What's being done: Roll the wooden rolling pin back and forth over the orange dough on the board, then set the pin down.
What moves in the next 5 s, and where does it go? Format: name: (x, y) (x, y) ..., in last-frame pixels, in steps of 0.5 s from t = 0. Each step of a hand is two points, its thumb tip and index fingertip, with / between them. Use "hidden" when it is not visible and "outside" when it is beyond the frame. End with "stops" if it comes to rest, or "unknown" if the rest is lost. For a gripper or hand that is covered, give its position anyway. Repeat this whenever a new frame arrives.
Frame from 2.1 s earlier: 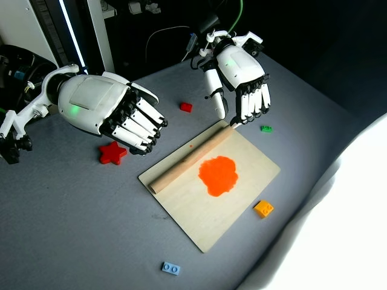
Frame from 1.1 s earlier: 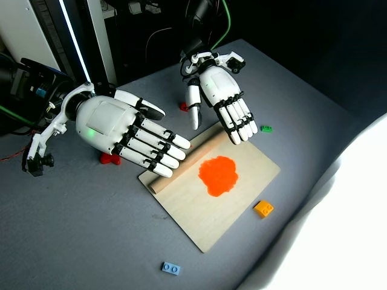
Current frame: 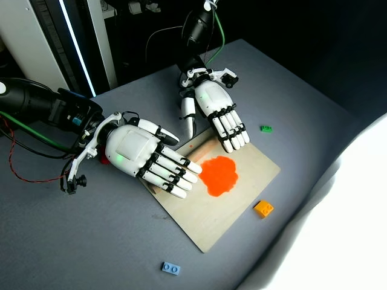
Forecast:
wooden rolling pin: (192, 158) (192, 158) (193, 159) (193, 159) (194, 160) (196, 162) (197, 164) (199, 165) (202, 168) (205, 172) (207, 174)
left robot hand: (178, 142)/(201, 170) (180, 146)/(203, 173) (184, 149)/(206, 175) (189, 149)/(211, 175) (193, 152)/(214, 178) (194, 156)/(214, 182) (195, 157)/(216, 185) (197, 159)/(217, 187) (200, 162)/(221, 190) (203, 165)/(224, 194) (204, 167)/(226, 196)
right robot hand: (190, 138)/(230, 152) (191, 140)/(229, 154) (193, 143)/(231, 156) (195, 144)/(233, 158) (194, 145)/(232, 159) (196, 148)/(234, 161) (199, 151)/(239, 164) (202, 153)/(242, 166) (205, 155)/(246, 169) (208, 158)/(248, 172) (209, 160)/(249, 175)

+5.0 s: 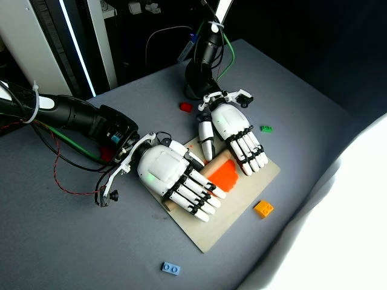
wooden rolling pin: (207, 174) (208, 176) (210, 178) (212, 180) (214, 182) (216, 187) (219, 189) (221, 192) (222, 194) (223, 196) (224, 198)
left robot hand: (204, 167)/(226, 196) (206, 168)/(228, 198) (208, 170)/(230, 202) (210, 172)/(232, 204) (212, 175)/(234, 207) (216, 178)/(238, 211) (217, 181)/(238, 215) (218, 184)/(239, 219) (219, 187)/(240, 223) (220, 189)/(242, 226) (222, 190)/(243, 227)
right robot hand: (209, 160)/(249, 175) (211, 163)/(252, 178) (214, 165)/(254, 180) (216, 167)/(257, 182) (218, 169)/(259, 184) (221, 173)/(262, 187) (222, 175)/(264, 190) (224, 177)/(266, 192) (226, 179)/(268, 194) (227, 181)/(269, 196) (228, 182)/(270, 198)

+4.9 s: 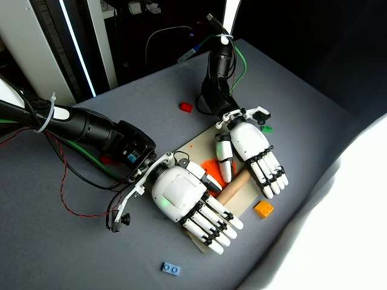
wooden rolling pin: (224, 198) (225, 198) (225, 199) (225, 199) (224, 199) (224, 198) (223, 198) (221, 197) (220, 196) (218, 195) (216, 194)
left robot hand: (221, 190)/(243, 227) (222, 191)/(244, 228) (223, 192)/(244, 229) (224, 192)/(243, 229) (223, 191)/(241, 228) (223, 191)/(240, 227) (222, 189)/(238, 226) (220, 187)/(236, 224) (218, 185)/(235, 222) (216, 185)/(232, 220) (213, 184)/(230, 220)
right robot hand: (227, 182)/(270, 198) (229, 182)/(271, 198) (230, 181)/(271, 198) (231, 180)/(270, 197) (231, 179)/(268, 196) (231, 177)/(266, 195) (229, 175)/(264, 193) (227, 173)/(263, 191) (224, 169)/(259, 187) (221, 166)/(256, 184) (218, 163)/(252, 181)

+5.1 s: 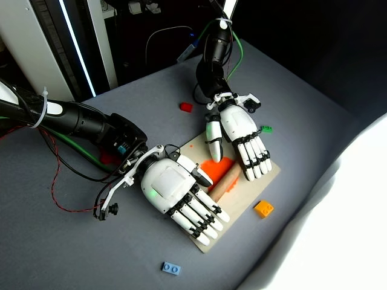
wooden rolling pin: (216, 193) (213, 192) (211, 191) (210, 190) (208, 189) (207, 188) (205, 187) (203, 185) (201, 183) (199, 182) (196, 179)
left robot hand: (212, 184)/(229, 220) (210, 182)/(226, 219) (207, 181)/(223, 217) (205, 180)/(221, 216) (203, 179)/(218, 214) (200, 178)/(215, 212) (198, 176)/(213, 211) (196, 174)/(210, 209) (193, 173)/(207, 208) (191, 171)/(205, 206) (189, 169)/(204, 203)
right robot hand: (217, 162)/(251, 180) (215, 159)/(249, 176) (213, 155)/(247, 173) (212, 152)/(246, 171) (210, 150)/(244, 168) (209, 147)/(243, 166) (207, 144)/(239, 163) (204, 142)/(236, 161) (201, 139)/(233, 158) (201, 138)/(233, 157) (198, 134)/(228, 154)

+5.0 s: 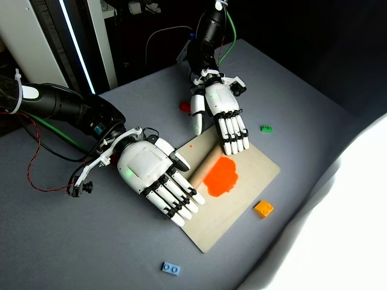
wooden rolling pin: (196, 179) (194, 178) (193, 176) (192, 174) (191, 174) (191, 173) (192, 173) (192, 172) stops
left robot hand: (189, 169)/(204, 203) (188, 168)/(203, 202) (187, 168)/(201, 202) (185, 167)/(199, 202) (185, 167)/(199, 201) (185, 167)/(200, 202) (187, 167)/(201, 202) (189, 167)/(204, 203) (194, 168)/(209, 205) (196, 169)/(217, 208) (185, 166)/(204, 208)
right robot hand: (198, 134)/(228, 154) (197, 132)/(227, 153) (194, 131)/(224, 151) (192, 128)/(221, 150) (191, 126)/(220, 148) (190, 124)/(218, 146) (190, 123)/(218, 146) (191, 124)/(219, 148) (196, 124)/(225, 148) (203, 121)/(233, 148) (208, 113)/(233, 143)

